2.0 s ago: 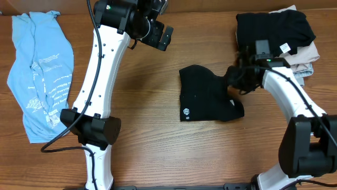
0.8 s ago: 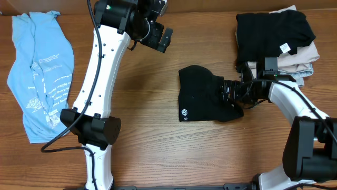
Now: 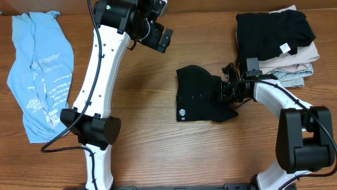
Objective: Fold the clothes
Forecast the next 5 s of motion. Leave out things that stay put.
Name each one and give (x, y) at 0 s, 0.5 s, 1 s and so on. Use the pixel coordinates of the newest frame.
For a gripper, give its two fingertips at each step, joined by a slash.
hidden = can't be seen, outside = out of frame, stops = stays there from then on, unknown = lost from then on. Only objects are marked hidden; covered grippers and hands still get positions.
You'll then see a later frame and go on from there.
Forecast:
folded black garment with white logo: (203, 96) (205, 70) (236, 13) (257, 18) (279, 24) (279, 29) (279, 29) (278, 32) (277, 36) stops
robot's left gripper: (143, 33)/(168, 43) (143, 33)/(168, 43) (143, 32)/(168, 42) (144, 30)/(169, 39) (144, 27)/(170, 37) stops
robot's right gripper: (213, 96)/(213, 96) (209, 59)/(210, 59) outside outside (284, 26)/(288, 37) (286, 31)/(298, 45) outside (269, 31)/(292, 38) (270, 35)/(292, 42) (307, 13)/(336, 24) (330, 13)/outside

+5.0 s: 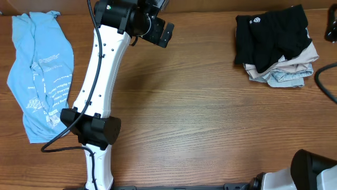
robot's left gripper: (144, 26)/(170, 36) (144, 26)/(170, 36) (144, 26)/(170, 36) (144, 26)/(170, 36) (144, 27)/(170, 36) (144, 27)/(170, 36) (144, 27)/(170, 36) (144, 27)/(170, 36) (144, 27)/(170, 36) (116, 32)/(145, 39) (91, 55)/(123, 60)
robot's right gripper: (330, 13)/outside (320, 14)/outside (296, 17)/outside (269, 57)/(306, 54) (255, 85)/(288, 80) (247, 103)/(278, 98) (242, 108)/(270, 106) stops

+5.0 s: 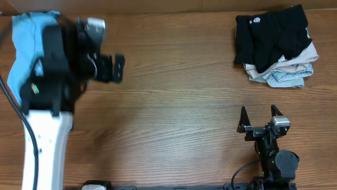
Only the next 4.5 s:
robot's left gripper: (91, 55)/(123, 60) (101, 96)/(129, 102) (104, 107)/(131, 113) (103, 110)/(130, 116) (92, 110)/(121, 113) stops

